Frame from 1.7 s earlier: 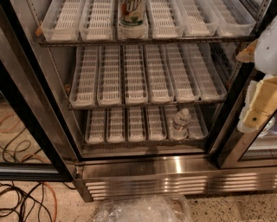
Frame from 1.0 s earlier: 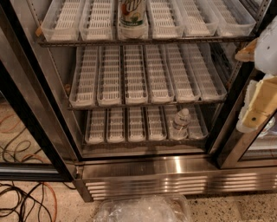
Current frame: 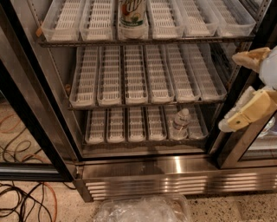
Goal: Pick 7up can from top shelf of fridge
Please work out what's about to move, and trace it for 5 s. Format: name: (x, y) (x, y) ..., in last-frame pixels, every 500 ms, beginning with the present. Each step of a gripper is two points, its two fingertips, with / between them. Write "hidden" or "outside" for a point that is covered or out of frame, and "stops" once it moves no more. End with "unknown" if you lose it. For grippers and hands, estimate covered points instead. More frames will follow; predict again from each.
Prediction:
robot gripper: (221, 126)/(234, 58) (210, 120)/(232, 54) (195, 113)/(226, 52) (177, 107)/(217, 51) (171, 105)/(213, 50) (159, 97)/(214, 48) (147, 87)/(210, 41) (138, 79)/(206, 35) (136, 78)/(205, 36) (138, 73)/(207, 35) (140, 68)/(210, 33)

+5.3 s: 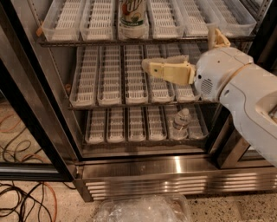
robot gripper: (144, 65)/(212, 29) (144, 59)/(210, 25) (139, 54)/(204, 20) (121, 48)/(186, 14) (128, 41)/(176, 16) (133, 35)/(167, 17) (129, 37)/(171, 16) (132, 35)/(166, 17) (130, 35)/(165, 16) (126, 34)/(162, 13) (123, 28)/(160, 9)

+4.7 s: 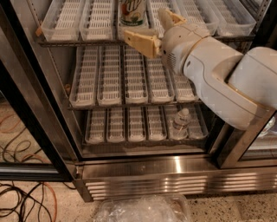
robot gripper: (124, 33)/(161, 12) (123, 26)/(159, 7) (122, 21)/(157, 3) (120, 17)/(155, 0) (116, 14)/(152, 0) (112, 11)/(148, 0) (111, 8)/(145, 0) (113, 7)/(143, 0) stops

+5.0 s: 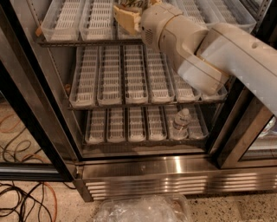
7up can: (132, 11) (129, 7) (127, 5) (125, 3) (124, 6) (124, 12) (127, 20) (131, 28) (136, 36) (142, 45) (148, 55)
robot gripper: (115, 8)/(145, 0) (112, 3)/(143, 0) (110, 1)/(141, 0) (107, 0)/(139, 0) (106, 3)/(138, 0) (105, 10)/(139, 0) (107, 20)/(142, 5) (111, 33)/(146, 13) (117, 45)/(151, 22) (122, 54)/(156, 29) (126, 64)/(163, 39)

